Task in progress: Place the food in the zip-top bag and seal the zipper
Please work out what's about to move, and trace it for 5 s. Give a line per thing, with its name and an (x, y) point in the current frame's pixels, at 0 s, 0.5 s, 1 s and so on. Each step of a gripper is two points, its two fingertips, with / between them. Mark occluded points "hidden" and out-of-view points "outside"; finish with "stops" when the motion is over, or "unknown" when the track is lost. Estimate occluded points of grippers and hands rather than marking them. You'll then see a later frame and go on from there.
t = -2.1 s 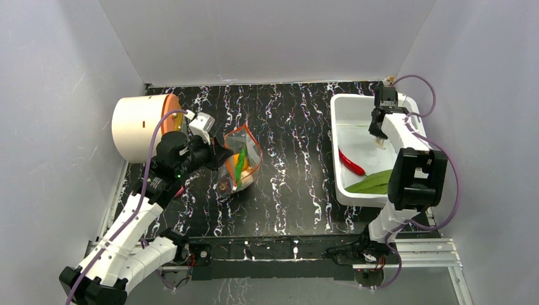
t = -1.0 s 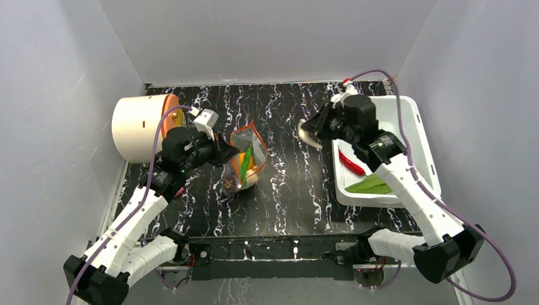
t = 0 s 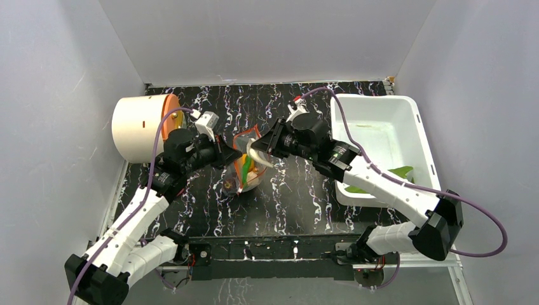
off-white mushroom: (259, 154) (254, 161) (252, 159) (252, 164) (252, 165) (252, 159) (249, 154) (247, 155) (246, 159) (245, 161) (243, 163)
robot's right gripper: (253, 145)/(254, 145) (247, 152)/(249, 153) (246, 147)/(248, 148) (243, 147)/(249, 150) (241, 140)/(250, 143) (292, 118)/(302, 120) (355, 121)/(364, 126) (359, 148)/(367, 156) (356, 147)/(363, 152) (352, 145)/(362, 147) (336, 156)/(346, 154)

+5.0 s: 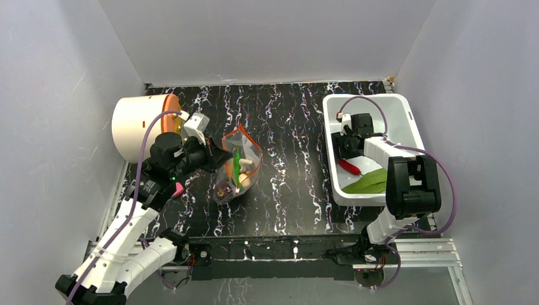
clear zip-top bag with orange zipper: (237, 166) (237, 165) (236, 167) (238, 167) (243, 166) (246, 165) (247, 169) (250, 173) (251, 177) (254, 178) (255, 179)
off-white mushroom: (243, 163) (244, 162) (242, 163) (245, 164) (250, 164) (254, 164) (255, 167) (256, 174) (257, 180) (259, 183) (260, 186)
red chili pepper: (347, 163) (349, 164) (350, 162) (350, 149) (334, 133) (291, 128) (257, 140) (252, 160) (250, 176) (251, 179) (258, 179)
green chili pepper: (237, 168) (237, 167) (234, 168) (238, 169) (242, 169) (247, 168) (248, 171) (251, 180) (250, 188) stops
robot's left gripper: (232, 154)/(232, 154) (231, 154)/(231, 154) (231, 155)/(231, 155) (232, 155)/(232, 155) (239, 155)/(239, 155) (242, 153)/(242, 153) (245, 156)/(245, 156) (248, 163)/(248, 163) (249, 168)/(249, 168) stops
robot's right gripper: (334, 157)/(344, 154) (343, 156)/(345, 155) (344, 152)/(347, 151) (347, 135)/(350, 135) (321, 126)/(324, 124) (273, 130)/(276, 127) (248, 149)/(249, 145) (250, 170)/(250, 165) (249, 185)/(248, 181) (251, 180)/(250, 176) (260, 177)/(259, 173)

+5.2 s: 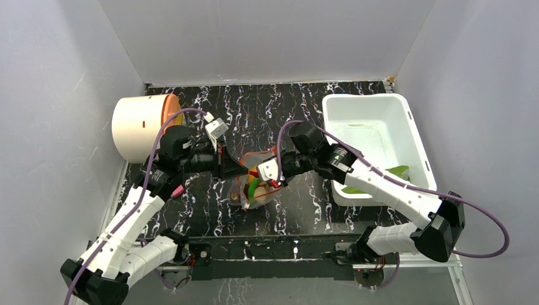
clear zip-top bag with orange zipper: (255, 179) (253, 178) (252, 174) (249, 167) (257, 161) (263, 173) stops
off-white mushroom: (260, 186) (259, 185) (257, 181) (255, 175) (261, 172) (264, 186) (261, 186) (262, 183) stops
red chili pepper: (262, 179) (262, 179) (257, 175) (254, 163) (262, 161) (267, 177) (268, 178) (270, 176) stops
green chili pepper: (252, 189) (251, 184) (249, 178) (247, 171) (254, 168) (256, 182) (255, 181) (253, 178) stops
robot's left gripper: (248, 171)/(248, 171) (248, 169)/(248, 169) (247, 163)/(247, 163) (244, 147)/(244, 147) (252, 150)/(252, 150) (257, 159)/(257, 159) (259, 158)/(260, 160) (238, 132)/(246, 143) (233, 168)/(236, 174) (238, 171)/(240, 175) (244, 169)/(246, 173)
robot's right gripper: (261, 178)/(259, 172) (259, 178)/(255, 166) (261, 177)/(261, 163) (271, 157)/(277, 150) (273, 180)/(277, 160) (262, 200)/(260, 183) (258, 191)/(258, 191) (254, 179)/(254, 179) (255, 172)/(255, 172) stops

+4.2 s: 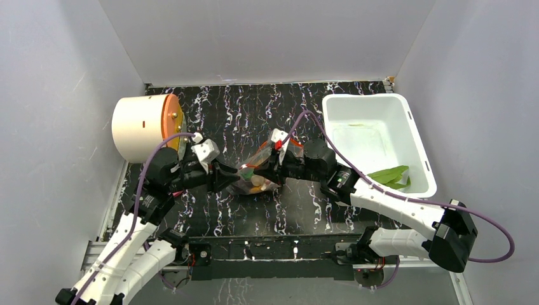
clear zip-top bag with orange zipper: (263, 170) (263, 172) (264, 174) (264, 175) (264, 177) (264, 179) (264, 180) (264, 181) stops
off-white mushroom: (263, 179) (263, 181) (263, 183) (263, 184) (263, 186) (264, 187) (263, 188) stops
red chili pepper: (272, 173) (273, 175) (273, 177) (274, 179) (274, 180) (275, 181) (276, 182) (276, 184) (277, 186) stops
green chili pepper: (249, 174) (250, 175) (250, 176) (250, 177) (250, 180) (251, 182) (250, 184) stops
robot's left gripper: (238, 171)/(240, 176) (244, 169)/(246, 173) (237, 167)/(242, 177) (245, 172)/(245, 173) (245, 176)/(245, 176) (245, 176)/(245, 176) (245, 177)/(245, 177) (243, 180)/(243, 180) (243, 181)/(243, 181) (242, 183)/(242, 183) (241, 177)/(244, 187)
robot's right gripper: (253, 171)/(253, 171) (253, 173)/(253, 173) (253, 176)/(253, 176) (253, 179)/(253, 179) (255, 181)/(257, 172) (249, 174)/(250, 163) (242, 181)/(242, 174) (243, 178)/(243, 177) (247, 179)/(247, 178) (253, 178)/(253, 177) (258, 178)/(258, 177)

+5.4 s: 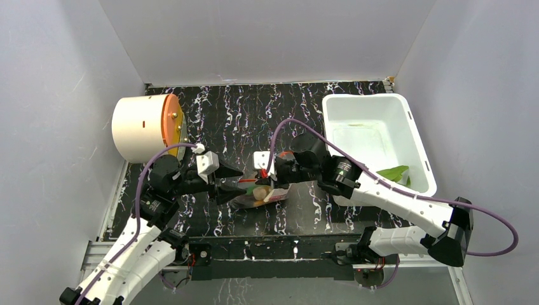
off-white mushroom: (264, 193) (263, 194) (261, 196) (260, 196) (259, 196) (260, 202) (265, 201) (263, 201) (261, 208) (253, 203) (256, 190)
red chili pepper: (275, 191) (275, 193) (275, 196) (275, 195) (274, 194) (274, 199) (279, 198) (277, 198) (274, 207) (268, 204) (277, 190)
green chili pepper: (251, 190) (249, 190) (248, 190) (247, 188) (246, 186) (243, 188) (245, 186) (245, 186) (242, 190) (240, 184) (243, 177)
robot's left gripper: (243, 175)/(247, 189) (247, 180)/(248, 182) (245, 181)/(245, 181) (239, 177)/(239, 177) (233, 173)/(233, 173) (227, 169)/(227, 169) (222, 169)/(222, 169) (224, 170)/(224, 170) (222, 173)/(222, 173) (221, 163)/(221, 163) (224, 151)/(224, 152)
robot's right gripper: (255, 181)/(255, 180) (251, 181)/(251, 181) (251, 180)/(251, 179) (261, 175)/(261, 175) (272, 173)/(272, 172) (287, 172)/(287, 171) (304, 172)/(304, 171) (306, 173)/(306, 172) (306, 179)/(306, 178) (297, 176)/(297, 175) (295, 151)/(297, 147)

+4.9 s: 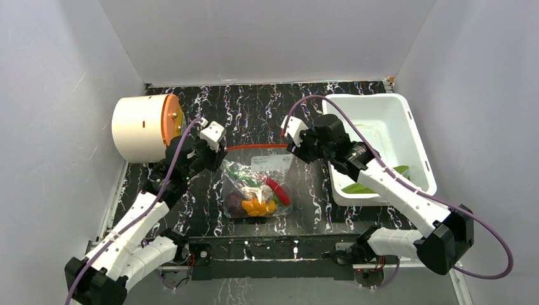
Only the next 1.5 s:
robot's left gripper: (223, 148)/(226, 151) (209, 135)/(232, 147) (196, 128)/(221, 133) (195, 146)/(219, 149)
robot's right gripper: (293, 150)/(297, 142) (286, 155)/(301, 133) (293, 132)/(316, 124) (304, 136)/(326, 133)

